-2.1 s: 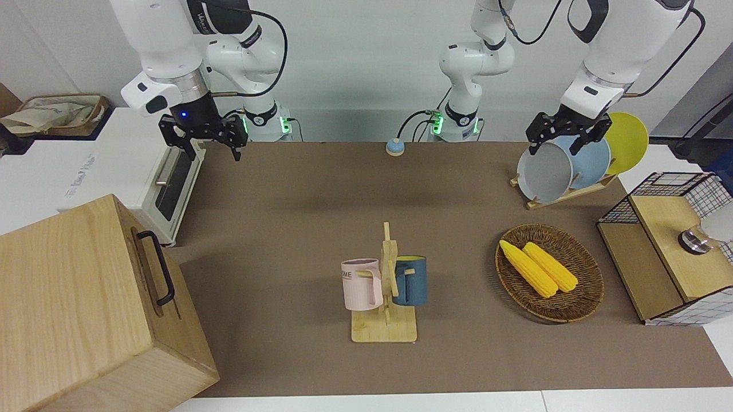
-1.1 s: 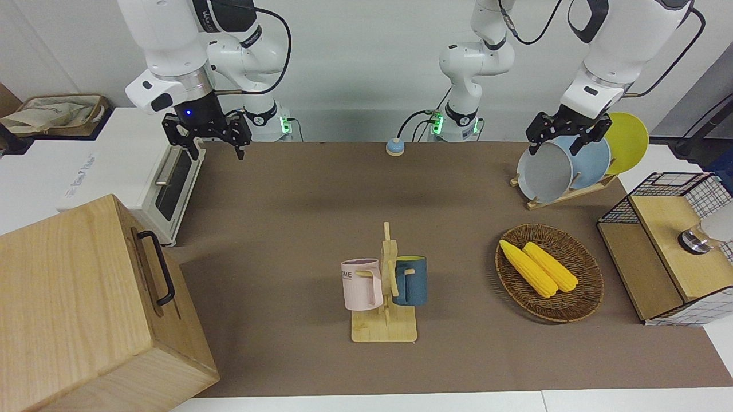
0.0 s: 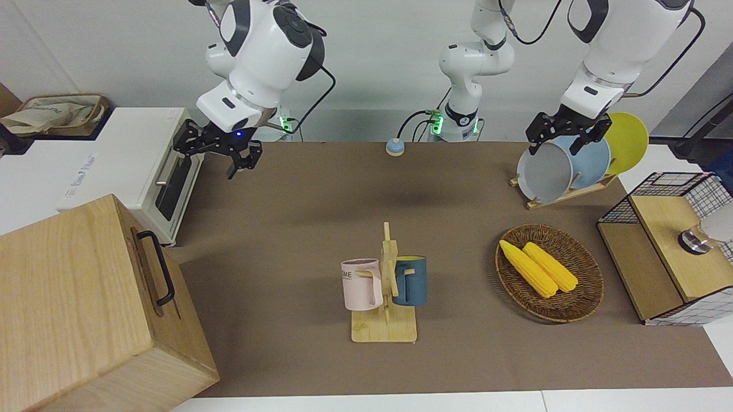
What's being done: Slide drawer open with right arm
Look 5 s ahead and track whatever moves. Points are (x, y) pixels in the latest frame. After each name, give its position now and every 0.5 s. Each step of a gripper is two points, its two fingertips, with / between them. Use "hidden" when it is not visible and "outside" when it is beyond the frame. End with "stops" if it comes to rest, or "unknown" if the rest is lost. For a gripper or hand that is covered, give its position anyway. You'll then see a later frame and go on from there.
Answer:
wooden drawer with black handle: (96, 304) (96, 304) (96, 304) (96, 304) (96, 304) (96, 304) (100, 303) (138, 285) (173, 269) (193, 261) (198, 258)
robot's right gripper: (183, 165)/(227, 175) (185, 180)/(222, 195) (174, 198)/(204, 216) (169, 239)/(192, 257) (150, 258)/(170, 275) (148, 267)/(153, 271) (153, 266)/(156, 270) (195, 247)/(198, 251) (236, 230)/(238, 234) (259, 221)/(261, 225) (265, 219)/(267, 223)

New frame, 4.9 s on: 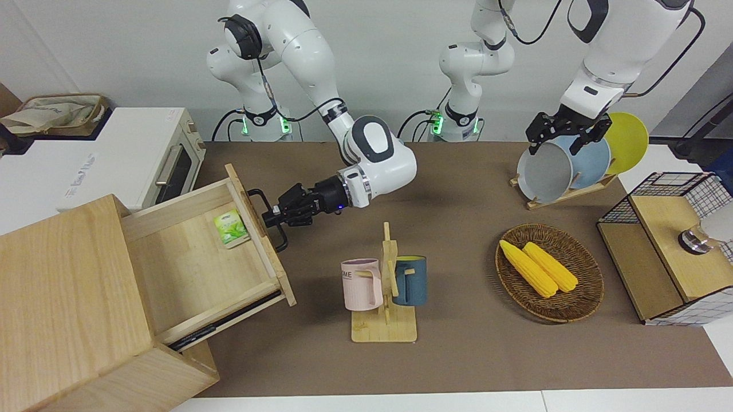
robot's right gripper: (263, 219)/(265, 223) (273, 215)/(274, 219) (273, 215)/(275, 219) (283, 205)/(289, 222) (288, 201)/(295, 221) (304, 186)/(315, 207) (285, 164)/(313, 183) (246, 146)/(287, 162) (210, 141)/(254, 153) (191, 139)/(233, 149) (187, 158)/(229, 162)

